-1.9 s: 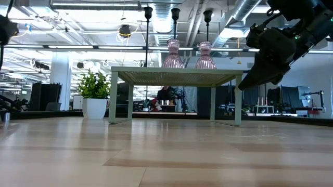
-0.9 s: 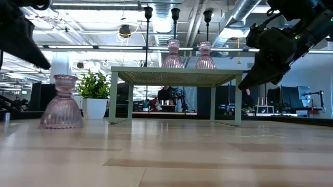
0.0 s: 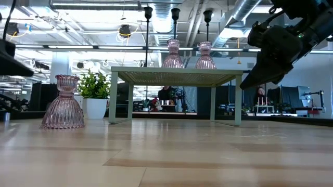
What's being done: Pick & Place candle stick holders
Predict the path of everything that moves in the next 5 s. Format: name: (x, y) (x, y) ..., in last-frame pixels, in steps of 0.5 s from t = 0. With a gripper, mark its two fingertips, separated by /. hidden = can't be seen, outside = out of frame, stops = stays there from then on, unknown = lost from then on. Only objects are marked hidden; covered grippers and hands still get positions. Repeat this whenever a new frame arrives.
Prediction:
pink ribbed glass candlestick holder: (64, 102) (64, 102) (64, 102) (64, 102) (64, 102) (66, 102) (71, 102) (67, 99) (62, 96) (57, 92) (95, 59)
robot's left gripper: (30, 74)/(30, 74) (30, 92)/(29, 92) (42, 97)/(38, 96) (54, 98)/(51, 91) (56, 97)/(46, 94) (67, 100)/(64, 97) (75, 99)/(76, 95) (86, 102)/(86, 98) (86, 100)/(87, 98) (79, 89)/(76, 83) (99, 31)/(95, 20)

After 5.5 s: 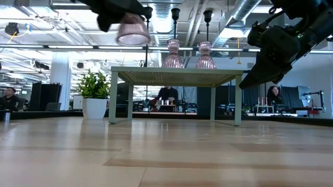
pink ribbed glass candlestick holder: (133, 27) (136, 36) (140, 45) (143, 54) stops
robot's left gripper: (143, 19)/(145, 13) (147, 43)/(151, 40) (149, 56)/(153, 53) (149, 59)/(155, 55) (149, 59)/(156, 53) (148, 49)/(155, 40) (141, 22)/(145, 9) outside outside outside outside
robot's right gripper: (241, 87)/(241, 87) (241, 87)/(241, 87) (241, 87)/(241, 87) (241, 87)/(241, 87) (241, 87)/(241, 87) (241, 87)/(241, 87) (241, 87)/(241, 87) (242, 87)/(242, 87) (236, 79)/(236, 79) (235, 63)/(235, 63) (222, 48)/(222, 48)

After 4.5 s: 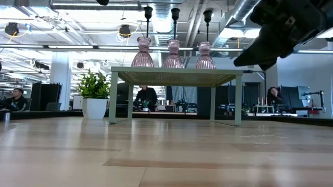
robot's left gripper: outside outside (150, 18)/(150, 18) (170, 21)/(170, 21) outside outside (173, 6)/(173, 6) (172, 20)/(172, 20) (194, 12)/(194, 12) (175, 22)/(175, 22) (174, 36)/(174, 36)
robot's right gripper: (235, 63)/(235, 63) (222, 48)/(222, 48) (212, 26)/(212, 26) (213, 24)/(213, 24) (214, 32)/(214, 32) (214, 33)/(214, 33) (214, 34)/(214, 34) (214, 34)/(214, 34) (214, 35)/(214, 35) (214, 40)/(214, 40) (215, 40)/(215, 40)

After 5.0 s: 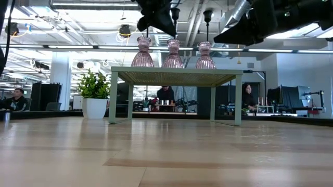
robot's left gripper: (174, 36)/(174, 36) (176, 42)/(176, 42) (179, 40)/(179, 40) (181, 38)/(181, 38) (177, 28)/(177, 28) (190, 23)/(190, 23) (195, 38)/(195, 38) (187, 28)/(187, 28) (175, 21)/(175, 21) (173, 20)/(173, 20) (166, 6)/(166, 6)
robot's right gripper: (215, 40)/(215, 40) (215, 41)/(215, 41) (215, 42)/(215, 42) (215, 42)/(215, 42) (215, 40)/(215, 40) (223, 29)/(223, 29) (232, 25)/(232, 25) (218, 27)/(218, 27) (191, 24)/(191, 24) (199, 17)/(199, 17) (204, 39)/(204, 39)

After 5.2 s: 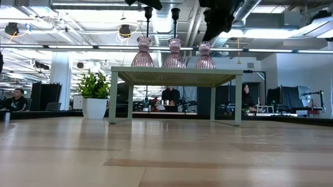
pink ribbed glass candlestick holder: (205, 57) (210, 56) stops
robot's left gripper: (160, 8)/(161, 8) (157, 9)/(157, 9) (158, 8)/(158, 8) (158, 1)/(158, 1) outside outside (97, 18)/(96, 18) (83, 13)/(83, 12) (72, 5)/(72, 5) (68, 18)/(68, 18) (66, 35)/(65, 35)
robot's right gripper: (204, 43)/(204, 43) (210, 46)/(210, 46) (205, 41)/(205, 41) (209, 1)/(209, 1) outside outside (257, 11)/(257, 11) (268, 12)/(268, 12) (278, 1)/(278, 1) (274, 15)/(274, 15) (274, 36)/(274, 36)

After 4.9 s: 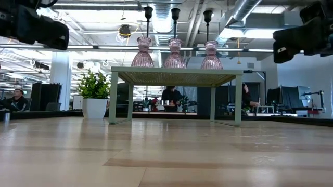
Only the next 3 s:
robot's left gripper: (66, 33)/(66, 33) (62, 49)/(62, 49) stops

